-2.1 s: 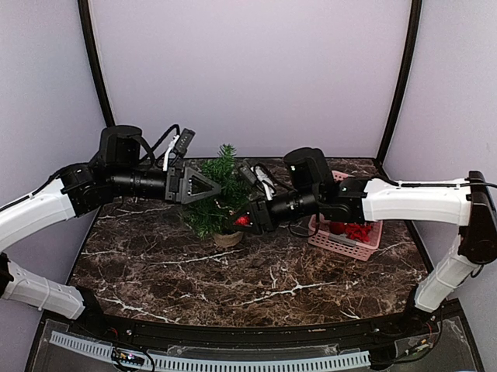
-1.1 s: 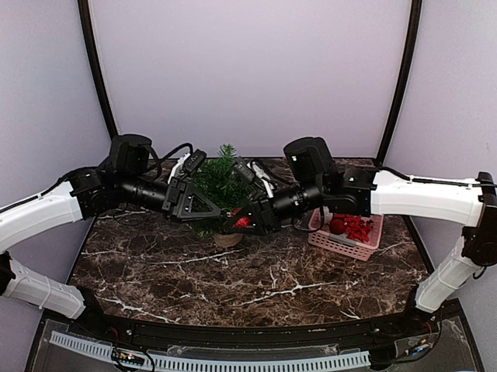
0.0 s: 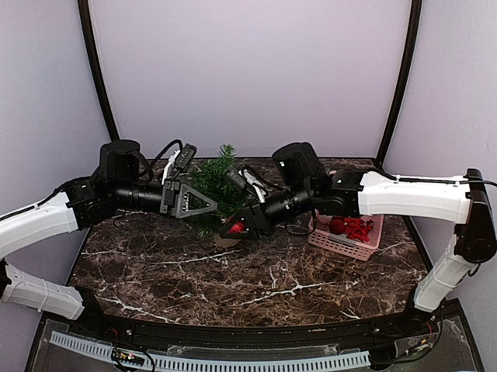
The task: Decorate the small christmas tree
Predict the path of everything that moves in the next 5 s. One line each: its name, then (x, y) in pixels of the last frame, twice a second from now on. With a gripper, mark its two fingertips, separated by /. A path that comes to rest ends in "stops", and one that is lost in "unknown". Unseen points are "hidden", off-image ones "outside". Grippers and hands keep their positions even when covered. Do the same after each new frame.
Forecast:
red glitter ball ornament: (236, 225) (236, 218) (238, 202) (244, 195) stops
robot's left gripper: (215, 206)/(216, 206) (221, 203)/(221, 203) (223, 190)/(223, 190) (227, 185)/(227, 185) (224, 183)/(228, 184) (222, 183)/(227, 184) (220, 182)/(230, 184) (228, 181)/(234, 183) (232, 180)/(234, 181) (233, 178)/(233, 178) (231, 176)/(232, 176)
robot's right gripper: (221, 235)/(227, 229) (221, 225)/(227, 221) (225, 208)/(232, 205) (231, 200)/(239, 199) stops

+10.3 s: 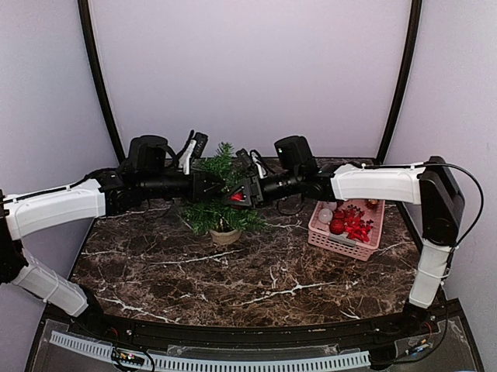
red glitter ball ornament: (238, 196) (239, 198) (240, 201) (241, 198) (239, 201) (241, 201) (242, 200) (244, 199) (247, 200) (249, 201) (252, 203)
small potted christmas tree: (222, 198) (223, 199) (224, 200) (223, 199) (223, 199) (224, 199) (224, 200) (226, 200) (230, 201) (233, 202) (235, 203)
robot's left gripper: (223, 183)/(224, 184) (220, 185)/(225, 187) (210, 173)/(220, 176) (205, 169)/(216, 172) (196, 167)/(209, 169) (194, 168)/(207, 171) (193, 169)/(207, 172) (193, 169)/(206, 171) (197, 175)/(211, 179) (196, 190)/(210, 192) (195, 201)/(205, 202)
robot's right gripper: (225, 201)/(231, 202) (225, 201)/(231, 202) (227, 204)/(235, 206) (227, 201)/(238, 203) (233, 194)/(246, 195) (235, 201)/(247, 200) (236, 205)/(245, 204) (238, 198)/(247, 197) (243, 199)/(252, 198) (242, 202)/(251, 201) (246, 205)/(255, 205)

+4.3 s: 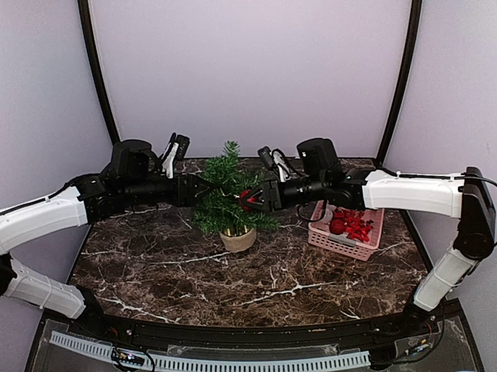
red glitter ball ornament: (248, 200) (251, 202) (254, 204) (258, 205) (260, 206) stops
small potted christmas tree: (233, 202) (234, 203) (236, 204) (238, 206) (239, 206) stops
robot's left gripper: (199, 184)/(213, 187) (192, 198)/(206, 199) (202, 201)/(204, 201) (193, 196)/(202, 197) (208, 189)/(215, 190) (225, 205)/(231, 205) (229, 207)/(235, 208) (230, 208)/(236, 208) (233, 205)/(238, 205) (235, 207)/(240, 207) (236, 209)/(241, 210)
robot's right gripper: (243, 202)/(251, 201) (244, 205)/(253, 205) (246, 207)/(257, 207) (249, 208)/(258, 207) (251, 209)/(260, 209) stops

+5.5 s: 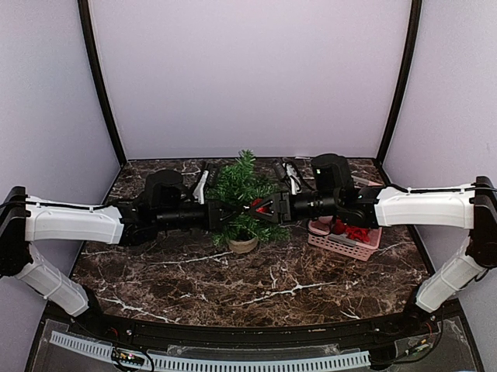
red glitter ball ornament: (261, 208) (259, 210) (259, 210) (258, 210) (256, 203) (253, 193) (251, 188) (252, 194) (259, 203) (264, 208) (262, 210)
small potted christmas tree: (243, 207) (234, 223) (236, 229) (236, 229) (237, 222) (239, 212) (240, 205) (239, 204) (242, 206) (246, 209) (248, 211)
robot's left gripper: (240, 212)/(240, 212) (230, 201)/(230, 201) (227, 208)/(227, 208) (227, 208)/(227, 208) (226, 205)/(226, 205) (226, 198)/(227, 198) (222, 187)/(223, 187) (222, 191)/(222, 192) (226, 200)/(227, 200) (232, 206)/(233, 206) (236, 210)/(236, 210)
robot's right gripper: (251, 211)/(260, 211) (250, 212)/(259, 212) (250, 213)/(259, 212) (250, 213)/(259, 212) (249, 204)/(259, 203) (246, 194)/(256, 192) (243, 187)/(253, 185) (244, 196)/(254, 193) (251, 205)/(260, 202) (258, 215)/(270, 211) (267, 213)/(284, 207)

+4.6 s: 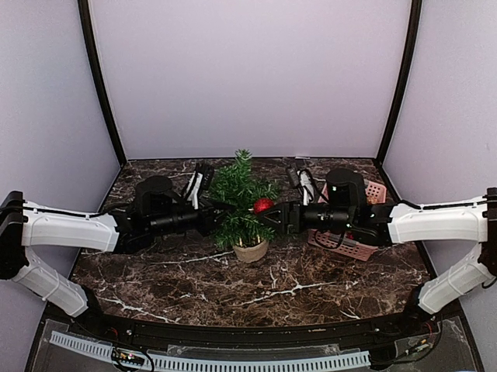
red glitter ball ornament: (263, 208) (262, 211) (261, 213) (262, 214) (268, 217) (271, 221) (272, 228) (276, 230) stops
small potted christmas tree: (246, 209) (248, 211) (248, 211) (249, 212) (255, 214) (260, 216) (262, 218) stops
robot's left gripper: (233, 207)/(233, 207) (236, 210)/(236, 210) (237, 209)/(237, 209) (237, 210)/(237, 210) (220, 196)/(231, 201) (218, 202)/(230, 209) (236, 213)/(247, 222) (243, 223)/(252, 232) (234, 217)/(247, 229) (215, 208)/(233, 220) (184, 180)/(202, 182)
robot's right gripper: (259, 216)/(273, 212) (267, 211)/(283, 204) (254, 215)/(266, 204) (255, 219)/(264, 211) (263, 219)/(272, 210) (264, 225)/(273, 217) (264, 233)/(272, 226) (268, 233)/(277, 226) (268, 232)/(281, 223) (273, 230)/(290, 218) (307, 170)/(328, 170)

